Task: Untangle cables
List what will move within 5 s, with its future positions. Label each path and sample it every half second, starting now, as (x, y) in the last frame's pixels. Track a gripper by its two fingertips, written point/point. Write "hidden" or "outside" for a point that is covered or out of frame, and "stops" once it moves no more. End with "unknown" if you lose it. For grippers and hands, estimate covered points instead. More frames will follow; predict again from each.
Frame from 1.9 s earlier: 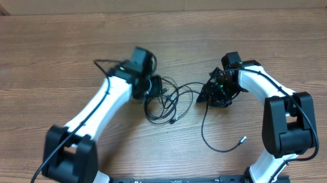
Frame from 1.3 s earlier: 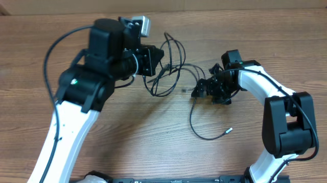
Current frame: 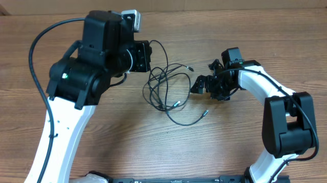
tangled black cables: (168, 90) (166, 94) (167, 97) (169, 100) (170, 101) (170, 101) (169, 100) (167, 101) (156, 108) (141, 123) (142, 117)
robot's left gripper: (150, 50)/(150, 50) (147, 72)/(147, 72) (157, 96)/(157, 96) (162, 107)/(162, 107) (166, 113)/(166, 113) (171, 110)/(172, 110) (177, 102)/(177, 102) (154, 79)/(154, 79) (132, 60)/(132, 60) (109, 69)/(109, 69) (132, 55)/(132, 55)

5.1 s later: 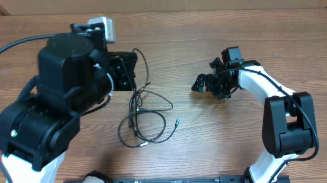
tangled black cables: (143, 115) (145, 115) (145, 114) (145, 112) (146, 109) (146, 107) (147, 106) (145, 107) stops
robot's left gripper: (136, 56)/(136, 56) (146, 60)/(146, 60) (127, 62)/(127, 62) (129, 66)/(130, 66) (125, 62)/(125, 62) (128, 43)/(128, 43) (126, 42)/(126, 42) (126, 49)/(126, 49) (127, 55)/(127, 55) stops
robot's right gripper: (193, 89)/(211, 93) (186, 105)/(203, 111) (165, 117)/(181, 117) (156, 116)/(176, 113) (165, 109)/(187, 107) (176, 108)/(199, 107) (194, 100)/(217, 104) (181, 107)/(198, 109) (161, 111)/(174, 108) (139, 116)/(153, 111) (137, 96)/(154, 95)

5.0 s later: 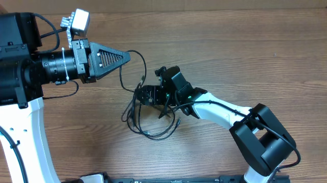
tangled black cables: (145, 109) (135, 111) (138, 109) (154, 100) (159, 97) (162, 98) (163, 101) (163, 102) (163, 102) (161, 101) (151, 109)
robot's left gripper: (128, 55)/(128, 55) (128, 56)/(128, 56) (128, 56)/(128, 56) (128, 56)/(128, 56) (128, 56)/(128, 56) (130, 75)/(130, 75) (131, 102)/(131, 102) (119, 115)/(119, 115) (124, 124)/(124, 124) (117, 115)/(118, 115) (110, 98)/(110, 98)
robot's right gripper: (137, 96)/(154, 95) (127, 102)/(147, 99) (139, 100)/(161, 97) (169, 96)/(192, 94) (191, 90)/(214, 93) (192, 89)/(212, 93) (186, 89)/(204, 93) (187, 91)/(202, 95) (186, 92)/(203, 97) (182, 88)/(197, 95) (181, 88)/(197, 95)

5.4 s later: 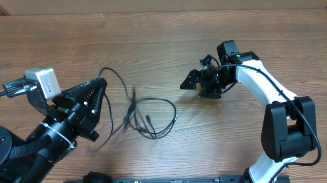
tangled black cables: (142, 116) (137, 113) (135, 112) (146, 105) (159, 102) (173, 99) (173, 99) (173, 98) (174, 96) (174, 97) (176, 102)
robot's left gripper: (103, 78)/(103, 78) (90, 60)/(91, 60) (92, 53)/(92, 53) (147, 24)/(147, 24) (150, 40)/(150, 40) (147, 39)/(147, 39) (147, 40)/(147, 40) (148, 40)/(148, 40) (144, 47)/(144, 47) (154, 62)/(154, 62) (174, 76)/(174, 76)
robot's right gripper: (182, 88)/(198, 95) (179, 95)/(191, 98) (180, 107)/(188, 106) (178, 97)/(183, 97) (180, 89)/(181, 88) (178, 82)/(179, 75) (169, 82)/(169, 78) (171, 75)/(171, 75) (175, 68)/(175, 68) (176, 65)/(176, 65) (176, 58)/(176, 58)

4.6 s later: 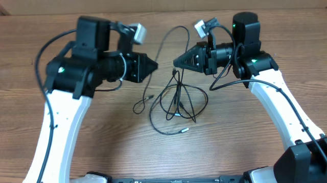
tangled black cables: (174, 98) (177, 103) (175, 106) (180, 111) (181, 112) (182, 113) (183, 112) (184, 108) (181, 101) (179, 94) (168, 88)
robot's left gripper: (158, 67)/(158, 68) (174, 77)/(175, 77) (154, 86)/(154, 86) (168, 95)/(171, 95) (187, 100)/(194, 103) (188, 114)/(189, 114) (187, 113)/(187, 113) (185, 106)/(185, 106) (186, 92)/(186, 92) (170, 81)/(170, 81) (153, 77)/(153, 77)
robot's right gripper: (176, 63)/(176, 63) (176, 58)/(176, 58) (183, 79)/(183, 79) (209, 94)/(209, 94) (211, 97)/(211, 97) (213, 98)/(213, 98) (217, 90)/(217, 90) (220, 90)/(220, 90) (214, 97)/(214, 97) (213, 111)/(213, 111) (229, 110)/(229, 110)

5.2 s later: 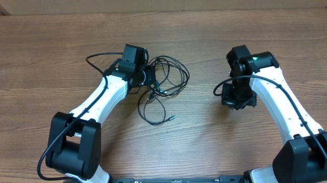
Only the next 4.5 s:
robot's right gripper: (230, 106)/(230, 106) (201, 89)/(209, 90) (172, 86)/(181, 84) (165, 77)/(173, 76) (158, 75)/(166, 73) (164, 80)/(164, 79) (165, 74)/(165, 74) (167, 60)/(167, 60) (173, 66)/(173, 66) (179, 69)/(179, 69)

